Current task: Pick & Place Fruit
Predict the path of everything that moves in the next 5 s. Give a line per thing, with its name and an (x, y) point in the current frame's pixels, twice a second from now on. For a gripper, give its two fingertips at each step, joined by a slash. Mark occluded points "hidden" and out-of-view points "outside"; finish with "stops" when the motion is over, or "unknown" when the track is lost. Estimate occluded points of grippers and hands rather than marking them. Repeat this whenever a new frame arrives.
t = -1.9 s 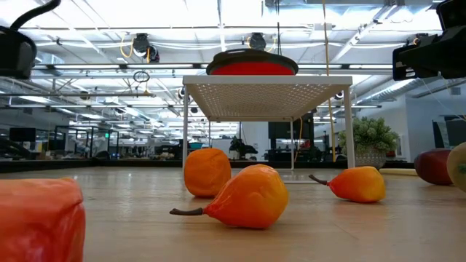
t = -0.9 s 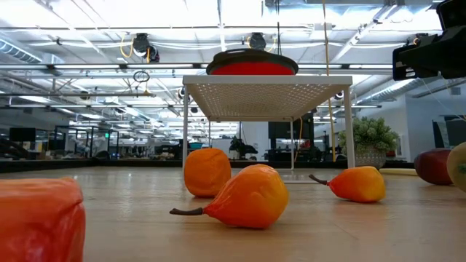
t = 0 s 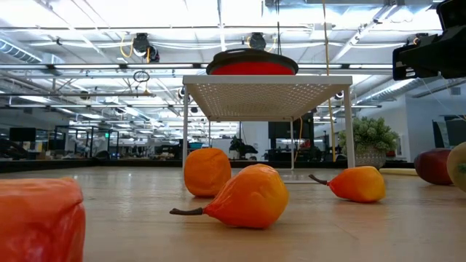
robot's left gripper: outside outside outside outside outside (254, 6)/(261, 3) (245, 48)/(251, 46) (239, 63)/(244, 60) (242, 76)/(247, 74) stops

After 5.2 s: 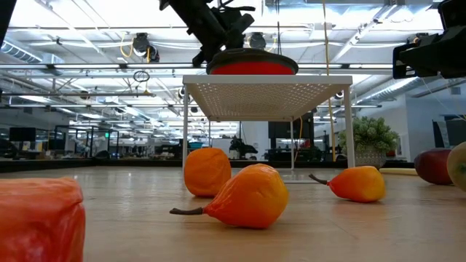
robot's left gripper: (242, 76)/(250, 73) (242, 75)/(251, 71) (241, 30)/(249, 22) outside outside (246, 19)/(246, 19) (241, 8)/(242, 8) outside outside (218, 6)/(218, 5) (214, 35)/(214, 35)

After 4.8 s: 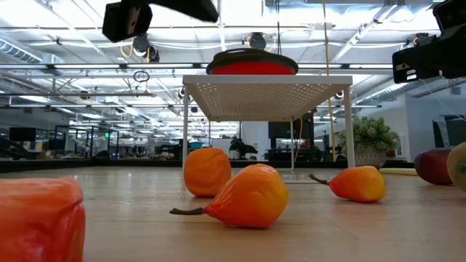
robot's left gripper: (216, 16)/(216, 15) (218, 69)/(218, 69) (206, 113)/(206, 113) (210, 111)/(211, 110) (202, 115)/(220, 105) (197, 119)/(233, 97) (199, 132)/(239, 110) (192, 152)/(231, 137) (189, 154)/(228, 141) (186, 155)/(234, 139) (183, 171)/(235, 157)

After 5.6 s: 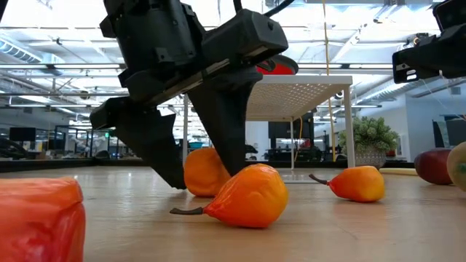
orange: (208, 172) (206, 172) (198, 172) (188, 161) (206, 106) (255, 14) hidden hidden hidden hidden hidden
robot's left gripper: (186, 188)/(237, 178) (193, 185)/(229, 179) (198, 185)/(217, 182) (186, 190)/(198, 190) (206, 132)/(216, 125) (275, 18)/outside outside outside outside outside outside

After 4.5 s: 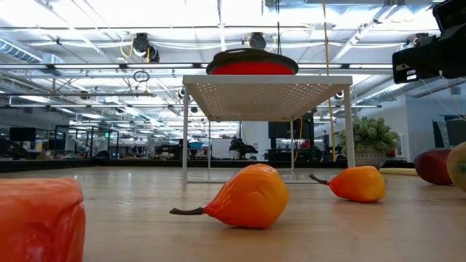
orange: hidden hidden hidden (239, 5) (238, 28) (239, 47) (239, 57) hidden hidden hidden hidden
robot's left gripper: outside outside outside (241, 8)/(249, 1) (240, 31)/(248, 25) (241, 47)/(248, 42) (245, 69)/(253, 65) (245, 76)/(253, 72) (245, 77)/(252, 74) (241, 79)/(253, 74) (239, 64)/(253, 57)

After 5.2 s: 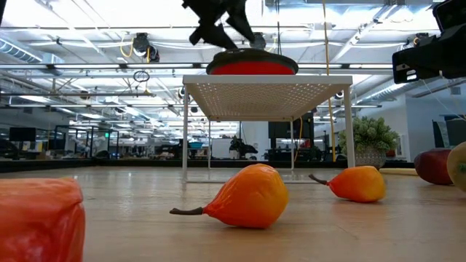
robot's left gripper: (240, 51)/(254, 41) (246, 21)/outside outside outside outside (145, 7)/outside (60, 69)/outside (66, 88)/outside (141, 53)/outside (133, 153)/outside (119, 203)/outside

